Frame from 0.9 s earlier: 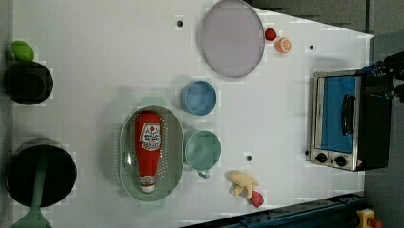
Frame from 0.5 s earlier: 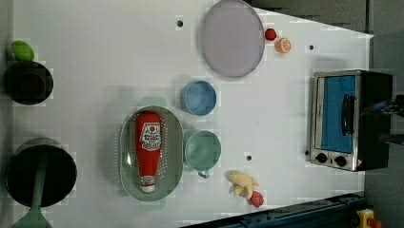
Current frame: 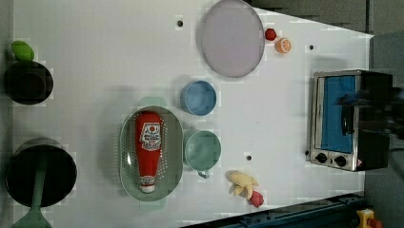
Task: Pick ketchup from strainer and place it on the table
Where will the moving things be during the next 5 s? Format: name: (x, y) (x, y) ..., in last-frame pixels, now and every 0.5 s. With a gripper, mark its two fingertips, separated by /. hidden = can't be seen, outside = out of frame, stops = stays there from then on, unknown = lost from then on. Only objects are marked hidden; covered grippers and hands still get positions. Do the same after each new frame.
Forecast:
red ketchup bottle: (148, 149) (148, 149) (148, 149) (148, 149) (149, 151) (150, 155) (161, 153) (205, 132) (249, 111) (275, 101) (270, 111)
robot gripper: (336, 102)/(358, 125) (225, 145)/(236, 157) (161, 151)/(169, 158) (145, 139)/(157, 142) (140, 138)/(157, 140) (138, 141)/(160, 143) (147, 138)/(172, 141) (191, 116)/(217, 121) (235, 94)/(262, 100) (261, 84)/(288, 91) (258, 95)/(283, 102)

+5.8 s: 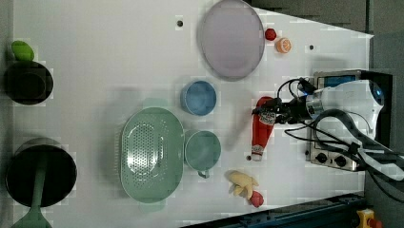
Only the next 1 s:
red ketchup bottle: (263, 125) (258, 123) (252, 122)
robot gripper: (252, 112)/(274, 118) (299, 91)/(317, 107) (342, 72)/(356, 96)

